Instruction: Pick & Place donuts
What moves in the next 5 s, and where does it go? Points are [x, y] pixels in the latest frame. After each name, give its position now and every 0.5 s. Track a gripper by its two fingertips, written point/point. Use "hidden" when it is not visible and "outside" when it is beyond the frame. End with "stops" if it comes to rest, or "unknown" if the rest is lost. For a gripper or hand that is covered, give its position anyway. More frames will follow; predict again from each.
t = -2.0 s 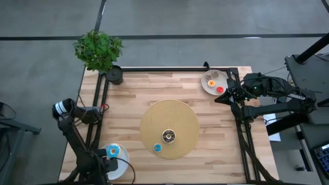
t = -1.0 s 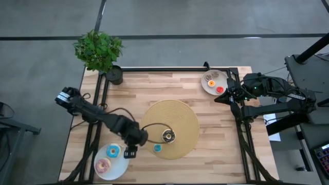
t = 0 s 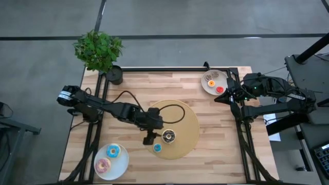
robot's left gripper: [163, 128]/[162, 135] [167, 122]/[167, 129] [172, 127]/[170, 134] [170, 132]/[169, 139] [169, 136]/[168, 143] [168, 137]/[167, 144] [170, 137]/[168, 143] [171, 136]/[169, 143] [169, 139]/[167, 145] stops

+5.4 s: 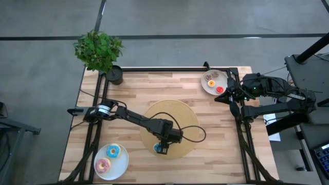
robot's left gripper: [168, 137]/[166, 144] [168, 136]/[166, 143] [167, 137]/[165, 142] [168, 137]/[167, 142] [163, 135]/[161, 140] [158, 137]/[157, 142] [151, 140]/[150, 145] [143, 147]/[141, 152] [134, 154]/[132, 160] [122, 163]/[121, 169] [115, 172]/[114, 178]

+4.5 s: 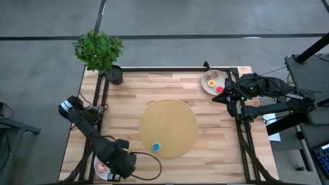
robot's left gripper: [122, 163]/[121, 169] [115, 172]/[114, 178] [116, 170]/[115, 176] [118, 172]/[117, 177] [117, 171]/[116, 177] [116, 170]/[115, 176] [117, 169]/[115, 177] [114, 171]/[112, 179] [116, 170]/[114, 178] [115, 171]/[113, 179] [115, 167]/[113, 175]

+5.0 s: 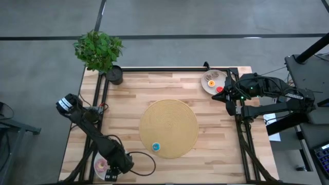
robot's left gripper: [115, 167]/[113, 175] [125, 152]/[123, 161] [147, 137]/[146, 145] [162, 136]/[161, 145] [162, 139]/[161, 148] [157, 148]/[155, 157] [157, 144]/[156, 152] [156, 144]/[155, 153] [156, 142]/[155, 151] [157, 142]/[155, 151] [160, 144]/[159, 153]

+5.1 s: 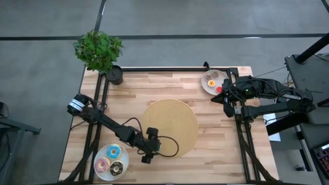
small blue donut: hidden hidden hidden [156, 147] [156, 147] [156, 148] [156, 148] [157, 148] [156, 148] [160, 145] [164, 141]

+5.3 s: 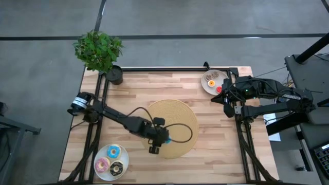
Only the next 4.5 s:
small blue donut: [167, 139] [175, 122] [182, 108] [186, 102] [189, 98] [189, 97] [189, 96] [190, 96] stops
robot's left gripper: [166, 136]/[165, 141] [174, 119]/[174, 125] [180, 103]/[181, 109] [185, 96]/[186, 102] [185, 95]/[186, 100] [185, 93]/[187, 99] [186, 93]/[187, 99] [187, 93]/[188, 99] stops
robot's right gripper: [211, 101]/[211, 101] [211, 101]/[211, 101] [211, 101]/[211, 101] [207, 99]/[207, 97] [198, 102]/[198, 94] [194, 103]/[195, 91] stops

